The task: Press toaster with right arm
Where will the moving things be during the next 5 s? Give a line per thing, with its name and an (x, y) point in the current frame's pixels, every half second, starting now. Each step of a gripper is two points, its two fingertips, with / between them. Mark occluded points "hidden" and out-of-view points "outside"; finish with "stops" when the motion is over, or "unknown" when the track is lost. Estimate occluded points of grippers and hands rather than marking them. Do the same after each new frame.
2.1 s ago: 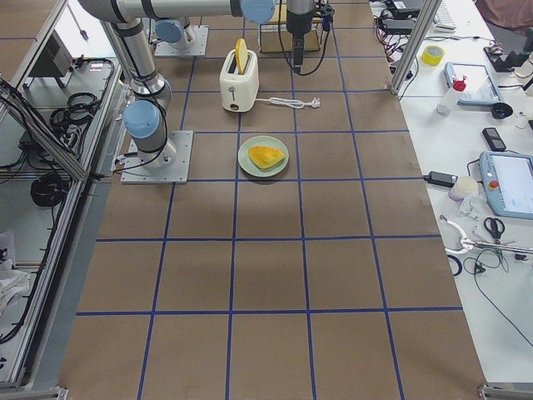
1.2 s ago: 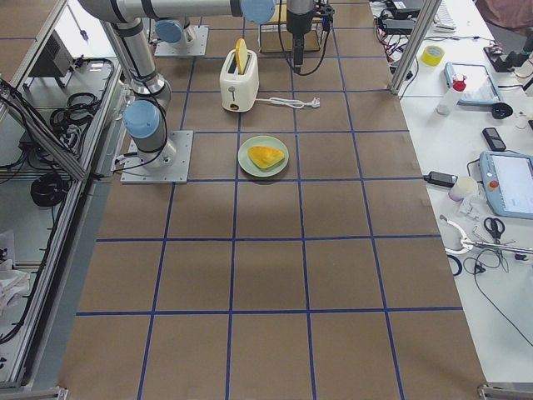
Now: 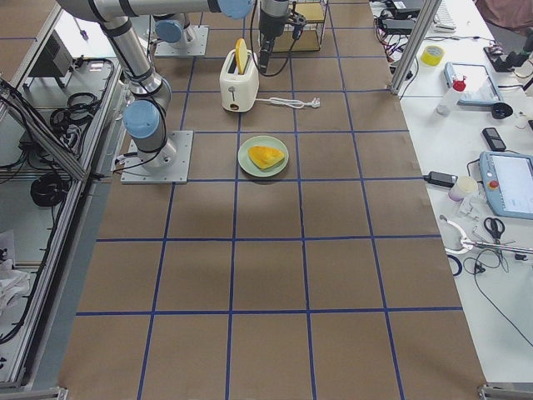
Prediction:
black robot gripper: (262, 73)/(262, 71) (242, 76)/(242, 73) (239, 84)/(239, 81) (237, 90)/(237, 88) (237, 88)/(237, 85) (236, 87)/(236, 85) (234, 89)/(234, 86) (232, 90)/(232, 88) stops

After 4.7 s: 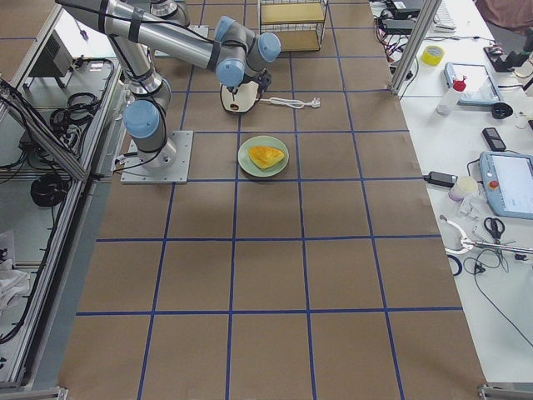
black robot gripper: (231, 92)/(231, 89) (232, 94)/(232, 92) (232, 97)/(232, 94) (233, 99)/(233, 97) (234, 101)/(234, 99) (239, 98)/(239, 95) (244, 95)/(244, 92) (250, 90)/(250, 87) (264, 66)/(263, 64) (279, 62)/(278, 59) (293, 58)/(293, 55)

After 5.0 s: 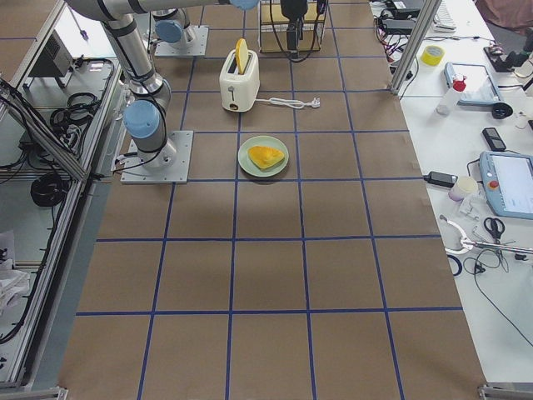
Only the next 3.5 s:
black robot gripper: (293, 57)/(293, 55) (295, 60)/(295, 57) (291, 66)/(291, 64) (288, 68)/(288, 66) stops

